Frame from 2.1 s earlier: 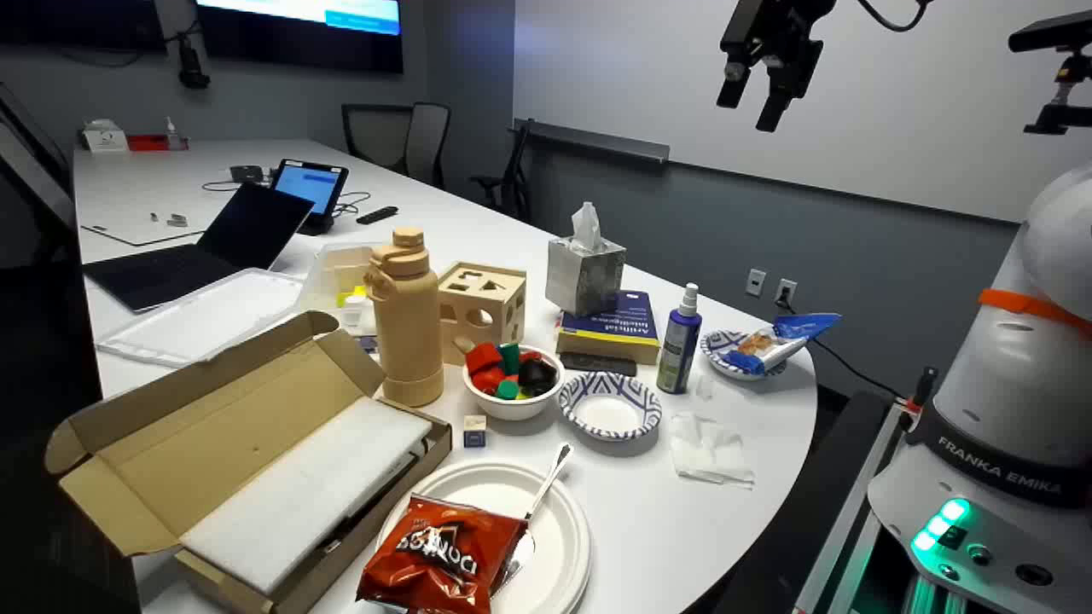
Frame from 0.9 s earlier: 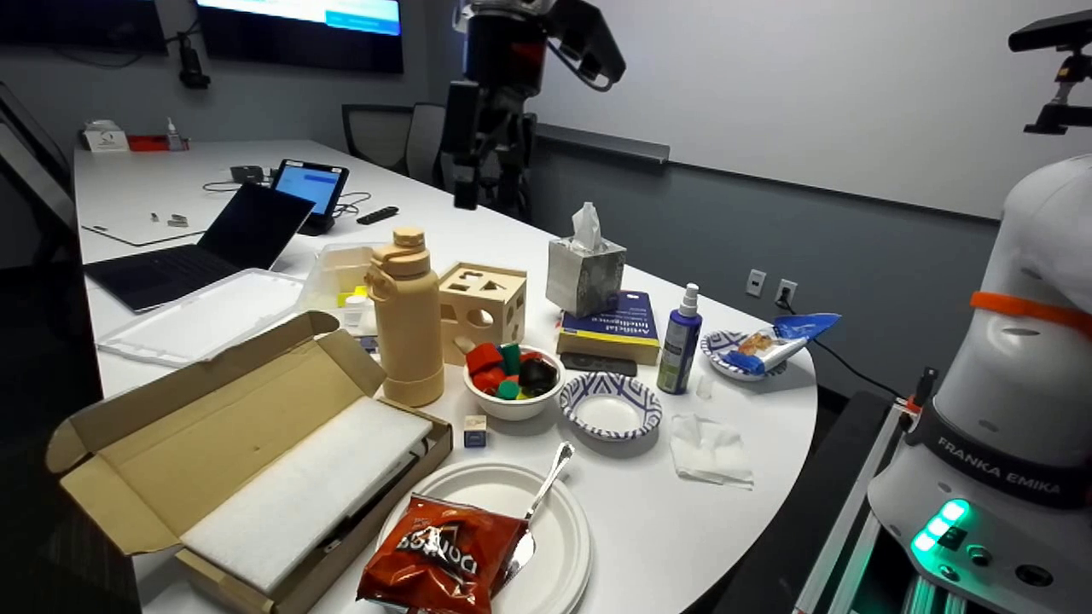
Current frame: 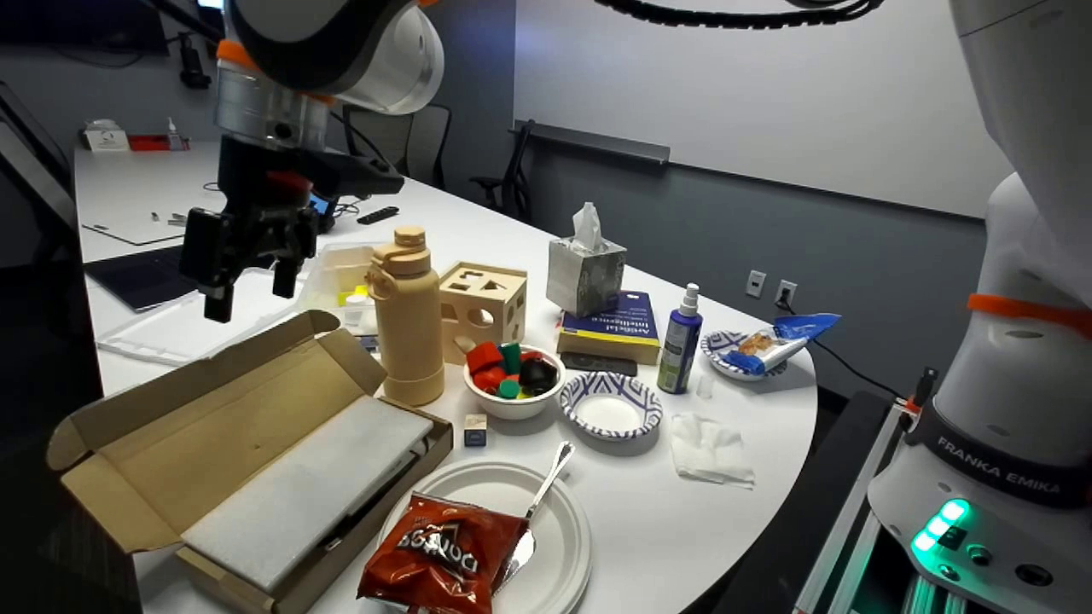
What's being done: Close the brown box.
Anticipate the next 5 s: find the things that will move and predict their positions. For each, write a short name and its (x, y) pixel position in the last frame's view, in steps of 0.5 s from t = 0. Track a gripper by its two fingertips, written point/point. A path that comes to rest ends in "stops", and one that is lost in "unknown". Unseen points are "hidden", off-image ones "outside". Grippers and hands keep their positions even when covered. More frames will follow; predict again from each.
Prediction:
brown cardboard box: (256, 464) (256, 464) (256, 464) (256, 464) (256, 464) (256, 466) (255, 466) (257, 464) (263, 464) (273, 464) (286, 469)
gripper: (283, 294)/(225, 316) (274, 310)/(218, 334) (278, 306)/(221, 330) (273, 307)/(217, 334) (215, 309)/(152, 348) (222, 346)/(159, 388) (209, 347)/(143, 388) (202, 353)/(123, 385) (222, 388)/(138, 415) (245, 379)/(161, 405) (281, 374)/(199, 403)

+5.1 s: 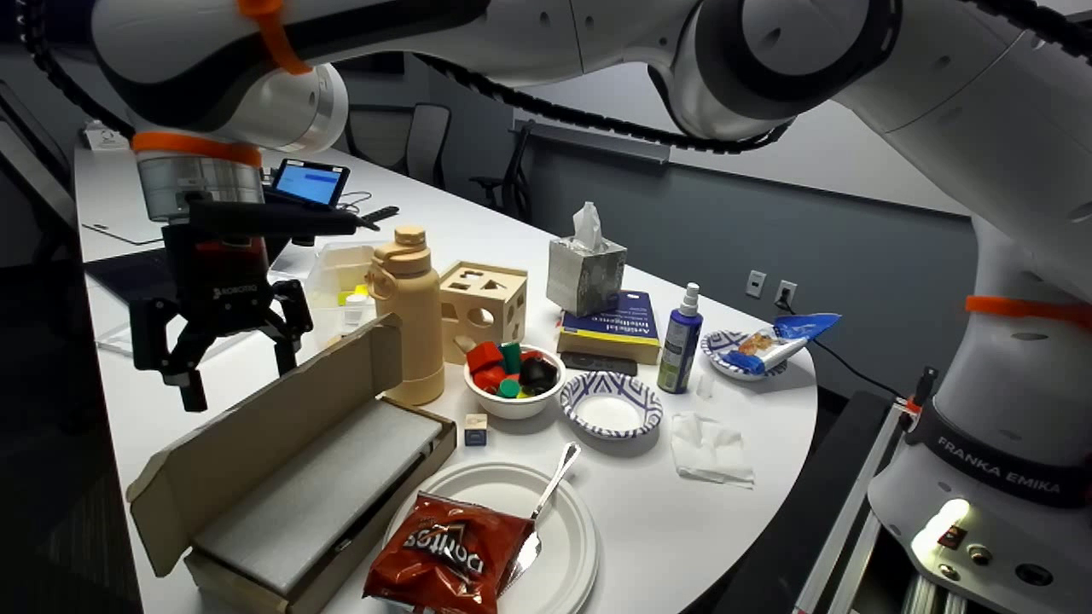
brown cardboard box: (290, 471) (298, 479) (302, 482) (307, 487) (311, 494) (316, 502) (317, 507) (314, 507) stops
gripper: (290, 377)/(207, 408) (302, 388)/(211, 424) (316, 393)/(216, 433) (345, 408)/(250, 455) (378, 411)/(290, 464) (395, 428)/(317, 486) (404, 430)/(336, 490) (396, 442)/(332, 503) (394, 448)/(332, 510) (394, 454)/(330, 515) (393, 461)/(324, 518)

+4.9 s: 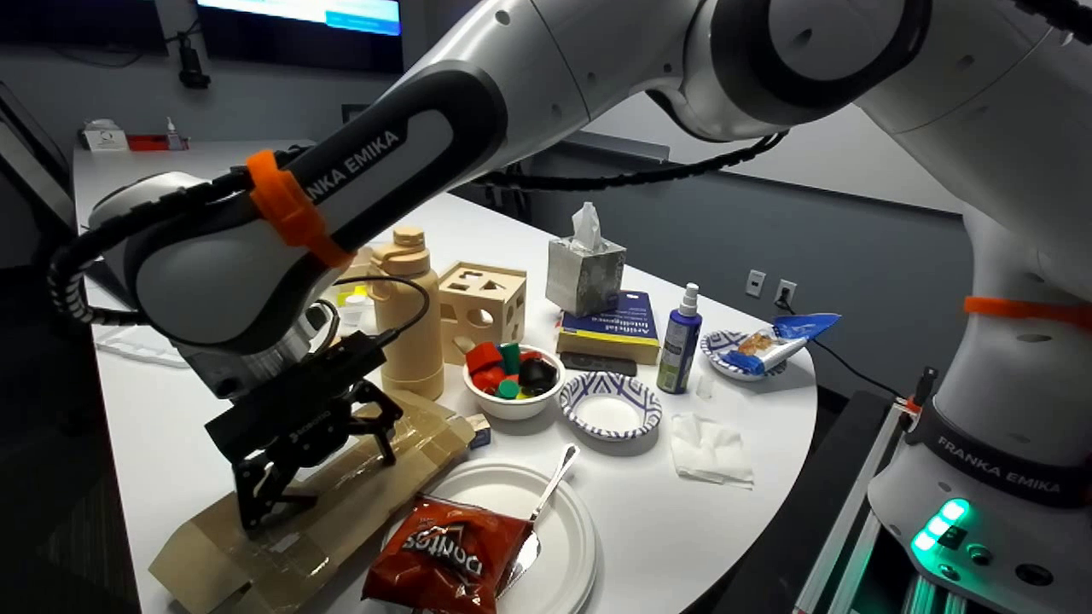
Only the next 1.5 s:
gripper: (392, 460)/(325, 518) (394, 460)/(324, 513) (394, 414)/(324, 460) (366, 332)/(287, 368)

